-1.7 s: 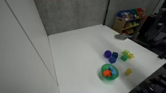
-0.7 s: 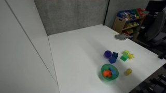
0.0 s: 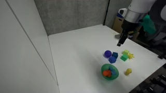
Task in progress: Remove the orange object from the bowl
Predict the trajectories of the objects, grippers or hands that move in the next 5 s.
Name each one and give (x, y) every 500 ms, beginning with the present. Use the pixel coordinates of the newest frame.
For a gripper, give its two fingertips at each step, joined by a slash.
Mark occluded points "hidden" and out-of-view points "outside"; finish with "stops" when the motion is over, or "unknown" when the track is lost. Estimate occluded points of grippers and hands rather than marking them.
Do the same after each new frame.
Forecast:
gripper: (122, 38)/(119, 45) (115, 47)/(114, 54) (112, 57)/(112, 65) (111, 64)/(110, 73) (108, 66)/(106, 74) (107, 67)/(105, 75) (107, 65)/(106, 73) (107, 64)/(108, 72) (108, 67)/(110, 75) (108, 68)/(110, 76) (107, 68)/(110, 77)

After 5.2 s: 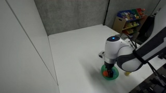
orange toy figure: (107, 73) (107, 73) (107, 73) (107, 73) (107, 72) (107, 70) (108, 61) (111, 52) (114, 47) (114, 49) (112, 53)
light blue toy figure: (112, 70) (112, 70) (112, 70) (113, 71) (113, 71) (113, 72) (111, 75) (109, 76) stops
gripper: (107, 68)/(109, 77) (107, 68)/(110, 77) (106, 67)/(108, 76) (105, 68)/(108, 77) (106, 71)/(107, 75) (106, 68)/(106, 71) (107, 59)/(107, 62) (110, 50)/(109, 53) (114, 46)/(113, 47) (114, 48)/(113, 49) (112, 52)/(111, 53)

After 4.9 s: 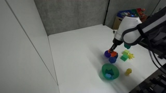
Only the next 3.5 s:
orange toy figure: (112, 53) (111, 54) (103, 59) (102, 60) stops
gripper: (112, 51)/(111, 53) (111, 52)/(110, 54) (112, 52)/(109, 55) (115, 52)/(112, 57) (120, 47)/(116, 52) (127, 40)/(122, 43) (139, 32)/(134, 35) (152, 25)/(147, 29)

